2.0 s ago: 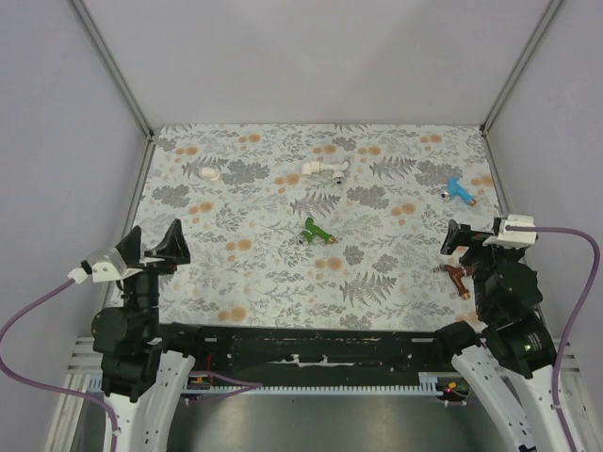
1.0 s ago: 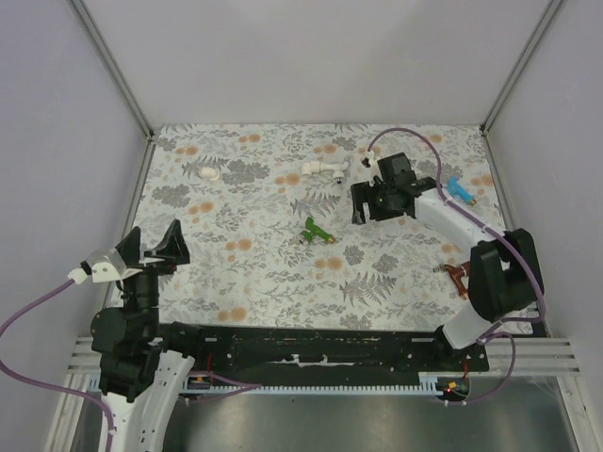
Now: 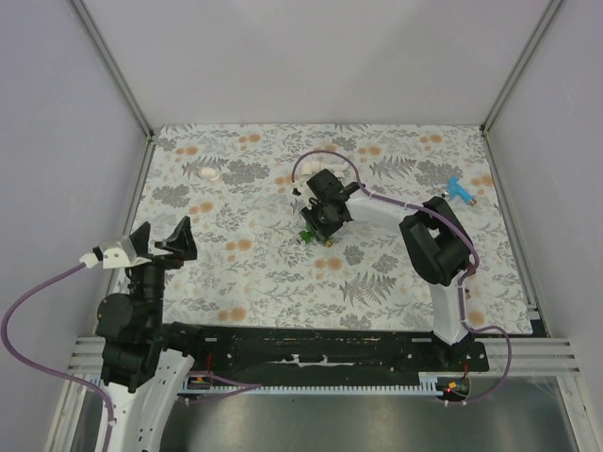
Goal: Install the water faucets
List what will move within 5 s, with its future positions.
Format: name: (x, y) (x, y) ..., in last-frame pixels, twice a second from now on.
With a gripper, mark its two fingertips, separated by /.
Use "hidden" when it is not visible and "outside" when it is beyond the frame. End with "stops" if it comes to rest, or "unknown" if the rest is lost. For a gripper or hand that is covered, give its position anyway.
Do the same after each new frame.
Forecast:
green faucet: (318, 233) (326, 245) (327, 231) (330, 229) (332, 230) (333, 230) (330, 230) (315, 226) (315, 232) (320, 252) (320, 257)
robot's left gripper: (149, 221)/(185, 215) (189, 220)/(221, 218) (251, 243)/(269, 242) (299, 264)/(319, 269) (322, 254)/(338, 258) (329, 252)/(342, 255) (332, 251)/(339, 253) (310, 244)/(317, 247) (302, 246)/(307, 252) (302, 265)/(304, 274) (305, 267)/(306, 276)
robot's right gripper: (319, 239)/(326, 234) (330, 248)/(335, 246) (328, 238)/(334, 238) (329, 235)/(334, 236) (331, 237)/(335, 238) (330, 239)/(334, 240) (330, 237)/(338, 241) (342, 232)/(370, 230) (340, 259)/(360, 234) (333, 272)/(340, 238) (322, 279)/(322, 253)

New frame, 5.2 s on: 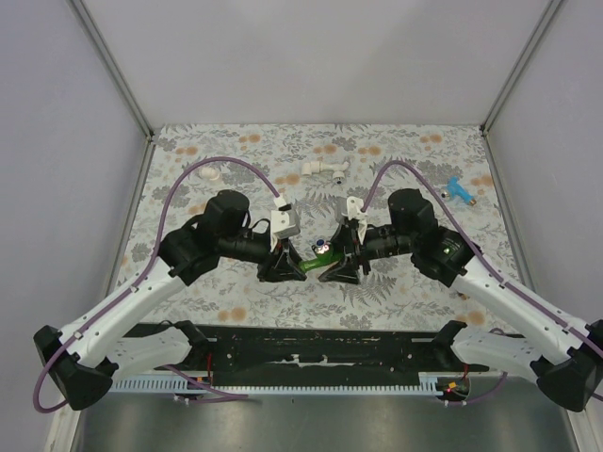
green faucet: (320, 257) (319, 258) (327, 245) (339, 232) (351, 228) (356, 231) (354, 235) (353, 236) (353, 236) (355, 236) (359, 240)
white elbow pipe fitting: (210, 173) (210, 173) (210, 173) (210, 173) hidden hidden (210, 173) (210, 173) (211, 173) (216, 191) hidden
robot's left gripper: (305, 268)/(306, 277) (306, 269)/(306, 278) (298, 248)/(303, 270) (248, 207)/(275, 215) (211, 195)/(243, 193) (195, 179)/(221, 168) (194, 172)/(218, 160) (201, 175)/(224, 168) (207, 177)/(224, 174) (211, 190)/(225, 187) (233, 235)/(249, 231)
robot's right gripper: (320, 278)/(318, 256) (314, 273)/(313, 261) (315, 266)/(315, 255) (330, 241)/(335, 235) (342, 238)/(348, 232) (347, 243)/(353, 235) (346, 245)/(353, 237) (346, 245)/(352, 238) (346, 246)/(352, 238) (346, 246)/(352, 238) (350, 251)/(356, 243)

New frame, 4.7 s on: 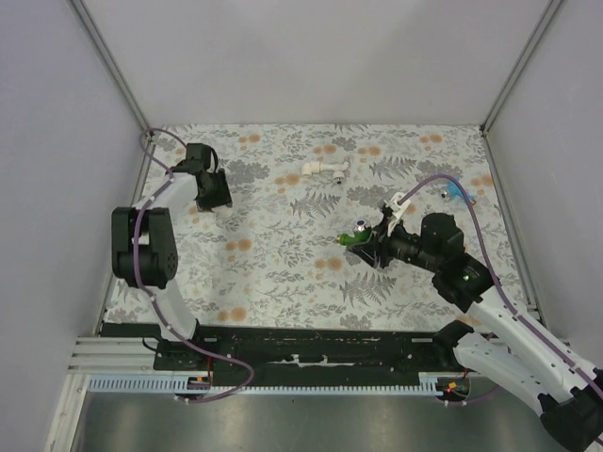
green faucet: (357, 236) (360, 242) (361, 245) (360, 247) (357, 248) (357, 248) (360, 251) (359, 251) (359, 251) (357, 251) (347, 240)
white elbow pipe fitting: (220, 206) hidden hidden hidden hidden hidden hidden hidden (274, 265) (280, 253) (282, 227)
robot's left gripper: (215, 209)/(230, 205) (243, 251)/(259, 247) (252, 264)/(268, 259) (253, 266)/(278, 258) (264, 271)/(289, 264) (255, 244)/(282, 250) (263, 249)/(280, 262) (266, 258)/(279, 269) (266, 262)/(276, 271) (274, 261)/(283, 268) (277, 221)/(285, 225)
robot's right gripper: (348, 246)/(354, 238) (351, 254)/(356, 246) (351, 256)/(357, 249) (349, 258)/(355, 250) (348, 259)/(354, 251) (349, 259)/(354, 252) (351, 261)/(357, 254) (351, 262)/(356, 255) (351, 262)/(356, 255) (350, 264)/(355, 256) (339, 252)/(344, 244)

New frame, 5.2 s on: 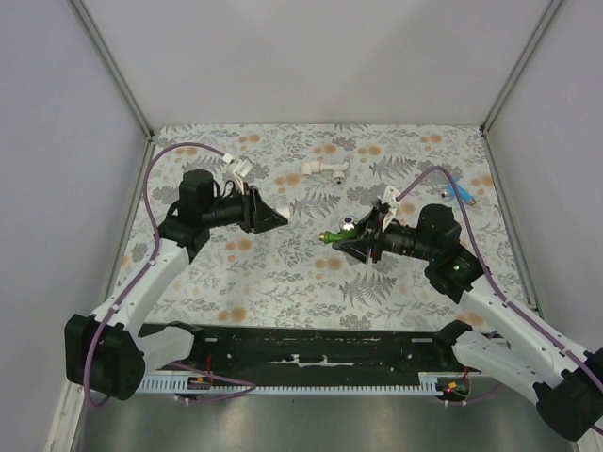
green faucet: (342, 233) (334, 220) (331, 213) (327, 206) (327, 202) (333, 203) stops
white elbow pipe fitting: (281, 215) (283, 209) (285, 212) (286, 205) (287, 202) (287, 197) (286, 200) stops
robot's left gripper: (280, 217)/(287, 221) (288, 210)/(289, 213) (292, 212)/(291, 213) (295, 208)/(293, 206) (297, 206)/(296, 203) (296, 201)/(295, 197) (296, 205)/(294, 201) (299, 209)/(297, 205) (299, 210)/(298, 205) (300, 209)/(298, 206) (299, 204)/(297, 204)
robot's right gripper: (334, 244)/(337, 234) (326, 229)/(328, 215) (322, 216)/(323, 201) (320, 210)/(320, 195) (318, 207)/(319, 192) (323, 206)/(324, 191) (323, 205)/(324, 190) stops

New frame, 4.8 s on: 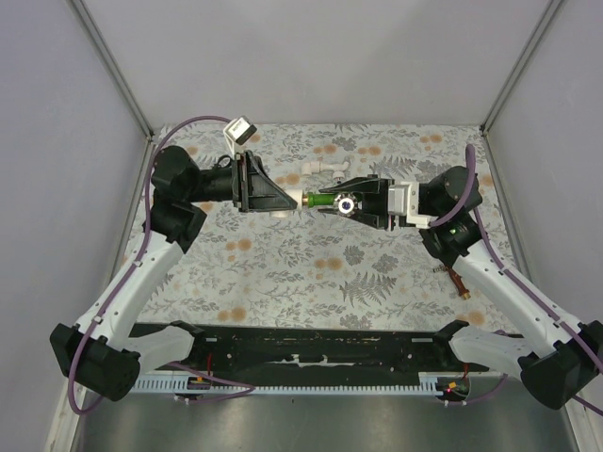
green faucet: (333, 201) (333, 201) (332, 200) (332, 198) (331, 197) (328, 193) (325, 191) (323, 193) (315, 195) (308, 199) (303, 201)
white elbow pipe fitting: (288, 202) (288, 203) (288, 202) (287, 200) (287, 200) (284, 198) (282, 198) (279, 202) (274, 207) (270, 213) (269, 217)
robot's left gripper: (300, 205)/(297, 204) (299, 207)/(298, 208) (298, 206)/(298, 207) (299, 202)/(298, 203) (298, 202)/(297, 205) (296, 199)/(295, 206) (292, 196)/(293, 208) (291, 198)/(292, 212) (284, 199)/(287, 215) (278, 208)/(283, 223) (276, 211)/(282, 225)
robot's right gripper: (319, 208)/(319, 191) (319, 210)/(319, 194) (318, 209)/(318, 193) (318, 206)/(318, 190) (317, 208)/(317, 192) (315, 205)/(315, 192) (311, 203)/(311, 192) (309, 204)/(309, 197) (302, 204)/(301, 202) (297, 211)/(296, 212) (295, 213)/(296, 215)

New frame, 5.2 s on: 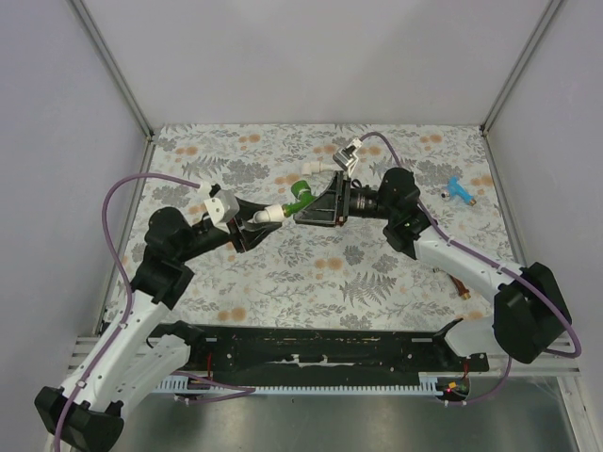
green faucet: (301, 199) (297, 193) (300, 187) (310, 193) (313, 195) (315, 198) (309, 209) (299, 228) (291, 225) (286, 219) (286, 219)
white elbow pipe fitting: (269, 215) (264, 209) (267, 201) (270, 198) (271, 198) (271, 198) (265, 207) (261, 227) (255, 228) stops
robot's left gripper: (273, 208)/(280, 221) (268, 203)/(276, 215) (270, 198)/(277, 206) (280, 198)/(280, 202) (280, 199)/(279, 205) (281, 198)/(280, 204) (273, 205)/(276, 217) (265, 223)/(271, 235) (258, 221)/(266, 234) stops
robot's right gripper: (295, 215)/(296, 219) (305, 215)/(309, 215) (332, 228)/(345, 197) (330, 218)/(340, 179) (322, 212)/(323, 178) (313, 209)/(312, 188) (307, 209)/(305, 203) (297, 225)/(296, 227) (310, 200)/(305, 214) (331, 203)/(342, 209) (341, 206)/(357, 199)

